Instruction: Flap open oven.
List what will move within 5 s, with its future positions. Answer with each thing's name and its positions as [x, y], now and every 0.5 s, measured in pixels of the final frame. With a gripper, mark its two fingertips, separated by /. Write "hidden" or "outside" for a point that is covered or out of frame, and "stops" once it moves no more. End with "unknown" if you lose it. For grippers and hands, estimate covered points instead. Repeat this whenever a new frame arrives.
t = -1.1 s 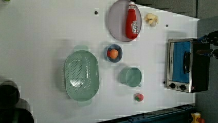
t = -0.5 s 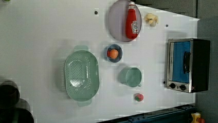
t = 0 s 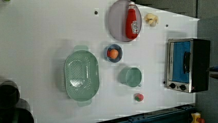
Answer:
blue oven door with black handle: [180, 62] [180, 62] [180, 62] [180, 62] [180, 62] [180, 62] [180, 62] [179, 62] [174, 62] [166, 61] [163, 61]
robot gripper: [207, 70]/[207, 69] [205, 76]/[205, 74] [205, 75]/[205, 73] [203, 69]/[203, 68] [192, 67]/[192, 66] [186, 66]/[186, 65] [185, 65]/[185, 63] [181, 65]/[181, 63] [171, 65]/[171, 63] [159, 65]/[159, 63] [154, 63]/[154, 62]

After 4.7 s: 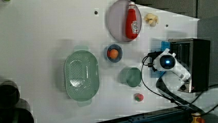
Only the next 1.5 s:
robot gripper: [155, 65]/[155, 64] [153, 62]/[153, 60] [158, 51]/[158, 50] [189, 49]/[189, 48]

